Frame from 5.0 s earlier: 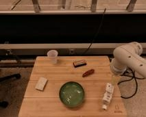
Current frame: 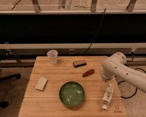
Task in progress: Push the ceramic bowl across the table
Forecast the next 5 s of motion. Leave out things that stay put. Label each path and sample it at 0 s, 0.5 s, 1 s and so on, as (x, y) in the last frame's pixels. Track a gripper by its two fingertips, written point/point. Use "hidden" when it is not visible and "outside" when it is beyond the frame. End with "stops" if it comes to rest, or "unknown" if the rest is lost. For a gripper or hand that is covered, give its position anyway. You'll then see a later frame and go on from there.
robot's right gripper: (103, 89)/(99, 73) (102, 90)/(98, 74) (101, 90)/(97, 75) (100, 89)/(97, 77) (98, 88)/(96, 79) (96, 86)/(95, 83) (95, 86)/(94, 84) (94, 87)/(93, 84) (93, 87)/(92, 85) (92, 87)/(91, 85) (91, 88)/(90, 86)

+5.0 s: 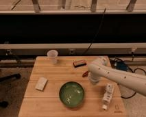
green ceramic bowl: (72, 94) (71, 94) (71, 95) (70, 95) (69, 95) (69, 95) (68, 95) (68, 96) (67, 96) (67, 96) (65, 96)
robot's right gripper: (91, 88)/(90, 86) (90, 88)/(89, 86) (89, 88)/(88, 86) (88, 89)/(86, 87) (86, 89)/(84, 87) (84, 89)/(83, 88) (83, 90)/(82, 88) (83, 90)/(81, 88) (82, 91)/(80, 89) (80, 91)/(78, 89) (78, 91)/(77, 89)

